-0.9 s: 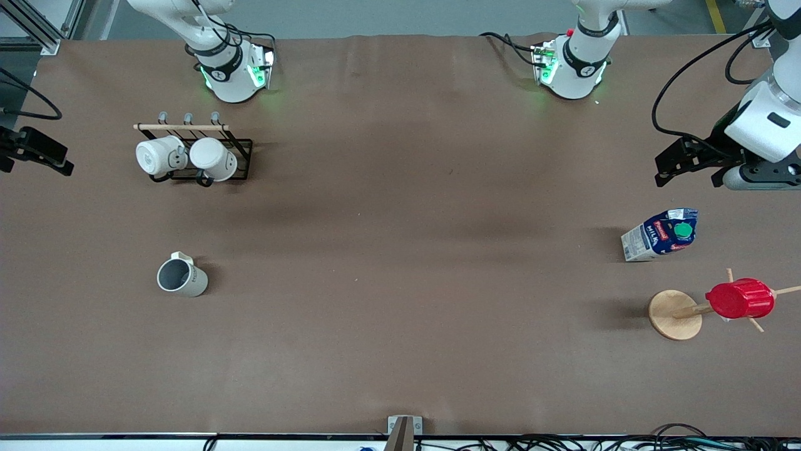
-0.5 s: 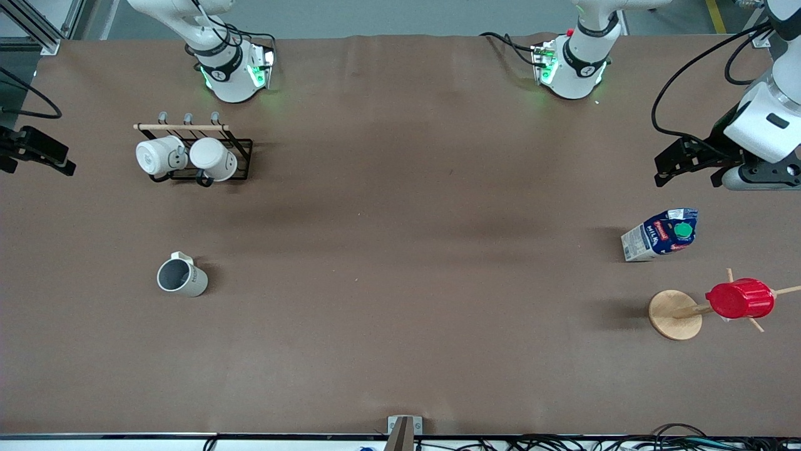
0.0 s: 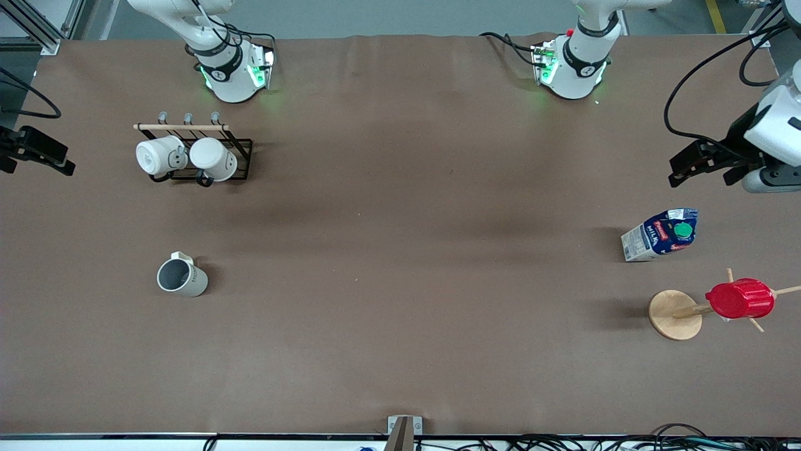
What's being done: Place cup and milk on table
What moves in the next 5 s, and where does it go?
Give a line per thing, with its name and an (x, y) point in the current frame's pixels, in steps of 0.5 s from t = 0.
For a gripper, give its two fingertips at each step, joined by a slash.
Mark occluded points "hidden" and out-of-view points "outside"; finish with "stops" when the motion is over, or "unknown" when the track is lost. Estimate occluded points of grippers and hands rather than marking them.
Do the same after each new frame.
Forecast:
grey mug: (183, 276) (183, 276) (183, 276) (183, 276) (183, 276) (183, 276) (187, 269) (278, 249) (379, 237) (421, 222) (423, 222)
blue and white milk carton: (658, 236) (658, 236) (658, 236) (658, 236) (658, 236) (658, 236) (663, 236) (661, 230) (627, 229) (542, 237) (486, 233)
robot's left gripper: (673, 184)/(723, 181) (683, 191)/(733, 187) (684, 220)/(726, 212) (673, 236)/(711, 228) (666, 242)/(703, 233) (662, 240)/(698, 232) (675, 239)/(691, 236) (679, 233)/(693, 230) (634, 227)/(649, 227) (541, 235)/(555, 236) (484, 233)/(497, 234)
robot's right gripper: (17, 168)/(70, 170) (15, 170)/(69, 172) (64, 233)/(112, 231) (115, 280)/(154, 270) (134, 288)/(170, 277) (153, 288)/(173, 281) (164, 278)/(165, 277) (250, 254)/(252, 254) (368, 238)/(369, 238) (407, 221)/(408, 221) (405, 222)/(412, 222)

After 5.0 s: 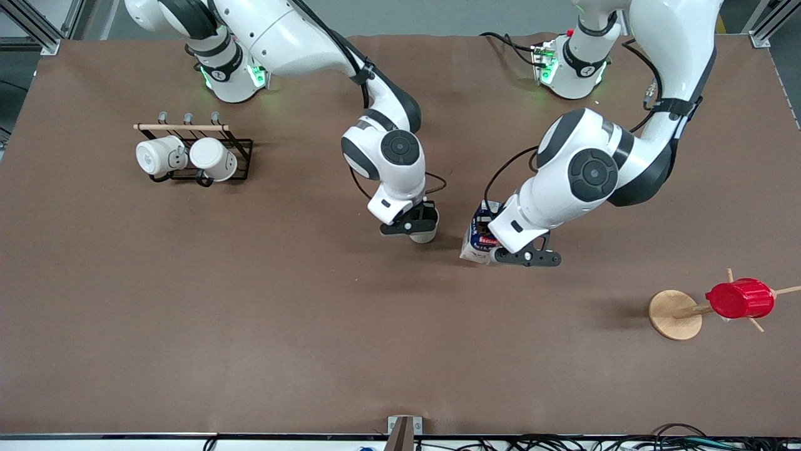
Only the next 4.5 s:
blue and white milk carton: (483, 233) (473, 226) (467, 222) stops
robot's left gripper: (484, 233)/(497, 234) (478, 231)/(490, 233) (468, 223)/(481, 224) (467, 222)/(480, 223) (466, 223)/(478, 223) (466, 224)/(478, 224) (457, 225)/(491, 225) (507, 219)/(549, 218) (616, 211)/(664, 210) (686, 168)/(740, 166)
robot's right gripper: (404, 222)/(413, 221) (381, 222)/(416, 222) (231, 225)/(275, 238) (82, 186)/(130, 203) (8, 172)/(62, 181) (20, 172)/(72, 180) stops

